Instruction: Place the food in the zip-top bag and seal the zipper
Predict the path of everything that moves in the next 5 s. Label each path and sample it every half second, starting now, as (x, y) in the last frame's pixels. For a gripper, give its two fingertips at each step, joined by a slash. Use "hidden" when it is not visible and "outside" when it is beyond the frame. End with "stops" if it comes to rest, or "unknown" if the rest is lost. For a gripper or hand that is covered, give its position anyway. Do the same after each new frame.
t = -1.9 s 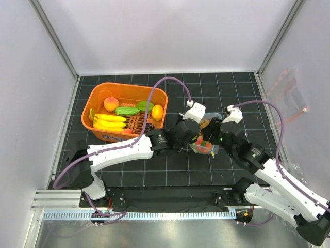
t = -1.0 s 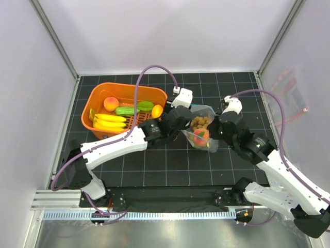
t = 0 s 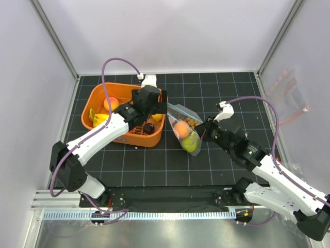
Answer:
clear zip-top bag with blue zipper: (186, 128) (186, 131) (189, 134) (194, 137) (196, 138) stops
yellow banana bunch: (108, 121) (108, 121) (108, 121) (108, 121) (108, 121) (109, 122) (110, 122) (112, 121) (114, 119) (126, 113) (134, 108)
pink-orange peach: (181, 130) (180, 134) (183, 139) (191, 143) (195, 145) stops
green pear: (190, 143) (190, 144) (194, 147) (203, 148) (208, 147) stops
brown longan cluster: (190, 123) (187, 125) (188, 129) (193, 133) (196, 133) stops
robot's left gripper: (142, 103)/(162, 103) (144, 109)/(161, 110) (159, 113)/(175, 120) (135, 101)/(154, 105) (90, 107)/(109, 101) (85, 110)/(101, 104) (90, 114)/(104, 109) (91, 120)/(107, 112) (100, 118)/(105, 116) (117, 112)/(120, 111) (119, 101)/(122, 100)
robot's right gripper: (197, 127)/(197, 127) (199, 128)/(199, 128) (206, 130)/(206, 130) (210, 131)/(210, 131) stops

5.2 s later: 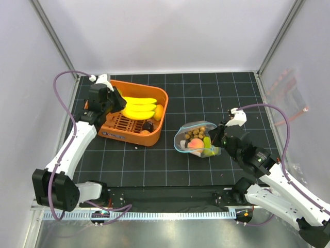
clear zip-top bag with blue zipper: (197, 139) (196, 140) (192, 141) (191, 145) (187, 146) (193, 145) (201, 141) (205, 136) (203, 138) (208, 143) (209, 143)
yellow banana bunch: (136, 107) (153, 110) (174, 120) (184, 121) (187, 122) (190, 125) (193, 134) (199, 130) (199, 127) (203, 133) (203, 135)
pink-orange peach: (196, 146) (195, 147) (192, 147) (190, 151) (185, 153) (191, 151) (199, 148) (205, 141) (201, 147) (207, 149) (207, 148)
green pear: (208, 147) (208, 148) (206, 149) (205, 152) (199, 157) (205, 153) (213, 152) (218, 147) (208, 154) (219, 156) (220, 155)
brown longan cluster: (195, 134) (194, 134) (191, 136) (187, 141) (182, 143) (187, 141) (200, 138) (204, 132) (201, 134) (206, 138) (207, 138)
robot's left gripper: (122, 102)/(126, 101) (140, 100)/(143, 101) (161, 106)/(164, 109) (172, 103)/(175, 107) (177, 110)/(179, 114) (182, 117)/(184, 121) (189, 128)/(190, 131) (195, 125)/(197, 128) (195, 123)/(197, 125) (202, 129)/(206, 138) (198, 125)/(204, 134)
robot's right gripper: (210, 131)/(210, 131) (208, 133)/(208, 133) (199, 133)/(199, 133) (197, 133)/(197, 133) (197, 135)/(197, 135) (202, 136)/(202, 136) (208, 131)/(208, 131) (208, 131)/(208, 131) (209, 131)/(209, 131) (212, 132)/(212, 132) (215, 133)/(215, 133)

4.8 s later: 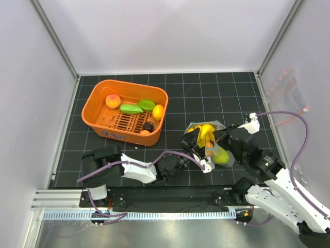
clear zip-top bag with blue zipper: (208, 144) (211, 143) (210, 143) (209, 142) (201, 131) (193, 121) (188, 118) (186, 118) (188, 125) (184, 130) (185, 131)
yellow banana bunch: (203, 134) (202, 137) (203, 146) (203, 149) (197, 138) (191, 128) (188, 126) (186, 126) (187, 131) (184, 128) (191, 134)
pink-orange peach: (207, 148) (207, 148) (210, 148) (212, 148) (203, 137) (193, 127) (189, 124) (188, 124) (194, 131) (184, 138) (186, 140)
green pear: (220, 156) (220, 155) (222, 152) (221, 150) (212, 139) (202, 128) (196, 124) (194, 121) (199, 125) (196, 135) (201, 135)
brown longan cluster: (206, 138) (207, 137) (208, 137) (207, 135) (198, 123) (188, 112) (185, 110) (183, 112) (188, 117) (180, 125) (185, 126)
robot's left gripper: (200, 129)/(206, 138) (197, 125)/(203, 137) (187, 121)/(199, 134) (187, 132)/(197, 141) (190, 125)/(191, 125) (183, 108)/(183, 108) (179, 105)/(179, 105) (174, 110)/(174, 110) (174, 125)/(174, 125) (161, 121)/(162, 121) (160, 121)/(161, 121)
robot's right gripper: (214, 132)/(214, 132) (216, 133)/(216, 133) (217, 133)/(217, 133) (215, 133)/(215, 133) (215, 134)/(216, 135) (211, 136)/(219, 138) (202, 134)/(214, 136) (195, 129)/(203, 128) (201, 129)/(204, 129) (209, 130)/(211, 130) (207, 133)/(209, 133)

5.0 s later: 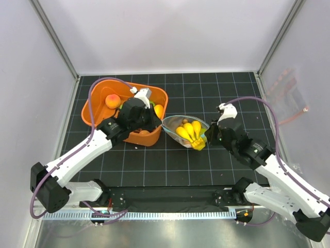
clear zip-top bag with blue zipper: (186, 131) (190, 130) (190, 128) (186, 127) (185, 128) (185, 130) (190, 138) (192, 146) (194, 150) (194, 152) (191, 152)
yellow banana bunch: (191, 134) (193, 135) (193, 134) (193, 132) (191, 133) (189, 132) (189, 138) (188, 144) (190, 145) (191, 147) (187, 149)
pink-orange peach: (187, 140) (190, 138) (191, 136) (190, 135) (189, 136) (189, 138) (194, 150) (196, 158) (198, 163) (198, 165) (195, 164)
green pear: (201, 135) (203, 134) (201, 132) (199, 130) (199, 129) (199, 130) (206, 146) (207, 158) (207, 163) stops
brown longan cluster: (186, 126) (189, 126) (189, 125) (186, 124) (186, 122) (185, 123) (181, 153) (181, 165) (182, 171) (182, 172) (179, 171)
robot's left gripper: (160, 121)/(161, 121) (158, 122)/(172, 123) (170, 128)/(185, 138) (181, 135)/(188, 149) (177, 136)/(180, 146) (176, 138)/(176, 139) (179, 140)/(179, 140) (180, 141)/(180, 141) (183, 146)/(183, 147) (182, 148)/(182, 149) (180, 146)/(180, 146)
robot's right gripper: (207, 133)/(209, 132) (207, 129)/(209, 129) (205, 127)/(208, 127) (204, 127)/(207, 127) (204, 127)/(206, 127) (204, 127)/(206, 127) (207, 126)/(210, 126) (206, 127)/(216, 126) (195, 118)/(206, 116) (192, 124)/(208, 121) (191, 129)/(202, 126)

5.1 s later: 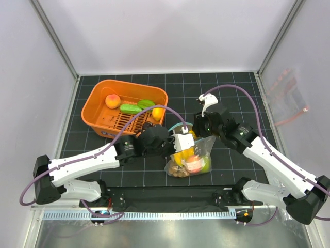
clear zip-top bag with blue zipper: (190, 151) (191, 142) (182, 147) (178, 153) (183, 152) (180, 150) (181, 149) (181, 148) (177, 152) (168, 159) (165, 161)
yellow banana bunch: (185, 149) (190, 139) (182, 141) (176, 144) (179, 144) (179, 142) (180, 142) (180, 143) (177, 146) (172, 150) (170, 151)
pink-orange peach: (194, 164) (190, 151) (177, 153) (171, 157) (176, 157) (173, 153) (174, 154) (175, 156) (173, 158) (169, 160) (168, 161)
green pear: (204, 164) (204, 154) (187, 162) (180, 169) (188, 167) (184, 164) (185, 164) (185, 165) (178, 168) (164, 173) (160, 175)
brown longan cluster: (178, 171) (180, 151) (170, 149) (167, 150) (173, 149) (169, 147) (167, 149) (165, 152) (159, 155) (146, 160) (143, 161)
robot's left gripper: (179, 145)/(179, 145) (174, 139)/(174, 139) (168, 132)/(168, 132) (167, 131)/(167, 131) (168, 133)/(169, 133) (168, 132)/(168, 132) (169, 133)/(169, 133) (169, 133)/(169, 133) (168, 133)/(168, 134) stops
robot's right gripper: (193, 128)/(199, 127) (201, 126)/(201, 126) (185, 141)/(185, 141) (182, 142)/(182, 142) (180, 143)/(182, 142) (184, 138)/(192, 134) (189, 136)/(193, 135) (187, 132)/(193, 129) (179, 137)/(180, 136) (177, 132)/(183, 129) (180, 134)/(192, 130)

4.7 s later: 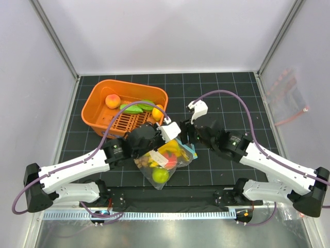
clear zip-top bag with blue zipper: (165, 161) (165, 161) (168, 160) (176, 153) (179, 152) (180, 151) (180, 151) (180, 154) (180, 163) stops
yellow banana bunch: (170, 151) (170, 151) (172, 151) (176, 150) (179, 149) (181, 149) (181, 150) (182, 153) (186, 160) (184, 162) (184, 163)
pink-orange peach: (168, 161) (168, 161) (171, 159) (172, 153) (172, 152) (173, 152) (173, 152) (173, 155) (174, 164) (172, 167) (172, 167)
green pear: (160, 175) (160, 175) (163, 174) (180, 163) (185, 160) (186, 159) (185, 159) (184, 163) (184, 172) stops
brown longan cluster: (143, 161) (143, 161) (147, 160) (167, 148) (172, 145) (172, 145) (172, 145) (172, 148) (167, 157) (165, 159) (165, 160)
robot's left gripper: (166, 132)/(166, 132) (166, 132)/(166, 133) (166, 132)/(166, 133) (168, 133)/(168, 133) (170, 134)/(170, 134) (170, 134)/(170, 134) (170, 134)/(170, 134) (168, 129)/(174, 139) (180, 140)/(182, 152) (175, 138)/(179, 153) (177, 143)/(180, 156)
robot's right gripper: (178, 133)/(190, 129) (182, 136)/(194, 133) (181, 139)/(181, 139) (175, 146)/(175, 146) (176, 145)/(177, 145) (173, 147)/(180, 141) (174, 145)/(179, 142) (179, 143)/(179, 143) (180, 150)/(180, 150) (176, 154)/(176, 154) (178, 154)/(178, 154)

